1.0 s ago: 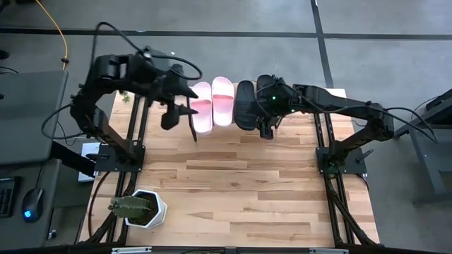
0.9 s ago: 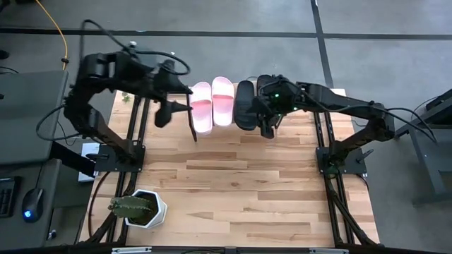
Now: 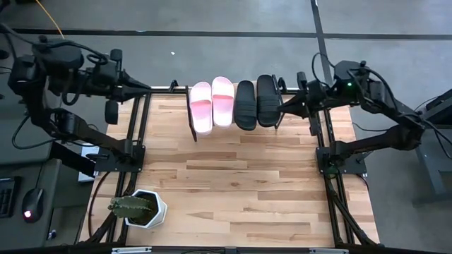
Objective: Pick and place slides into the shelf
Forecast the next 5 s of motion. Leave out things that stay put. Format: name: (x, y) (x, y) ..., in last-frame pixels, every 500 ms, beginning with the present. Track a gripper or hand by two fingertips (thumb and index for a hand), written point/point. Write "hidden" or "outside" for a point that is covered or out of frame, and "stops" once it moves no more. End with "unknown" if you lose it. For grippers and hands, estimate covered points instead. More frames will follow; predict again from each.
robot's left gripper: (153, 90)/(153, 92) (136, 87)/(136, 87) (149, 101)/(149, 101) (152, 106)/(152, 106) (155, 114)/(155, 114) (153, 120)/(153, 120) (161, 125)/(161, 125) (167, 127)/(167, 127) (172, 130)/(172, 130) (178, 136)/(178, 136) (179, 136)/(179, 136)
robot's right gripper: (276, 110)/(276, 110) (302, 106)/(302, 106) (327, 105)/(327, 105) (333, 117)/(333, 117) (328, 121)/(328, 121) (311, 126)/(311, 126) (309, 128)/(309, 128) (303, 130)/(303, 130) (298, 130)/(298, 130) (285, 134)/(285, 134) (283, 136)/(283, 136)

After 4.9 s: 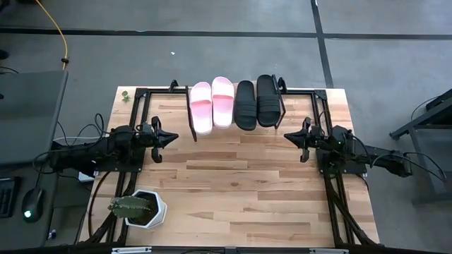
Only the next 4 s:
human hand: outside outside outside outside outside outside (0, 223)/(9, 213) (6, 215)/(19, 200) (11, 210)/(27, 191)

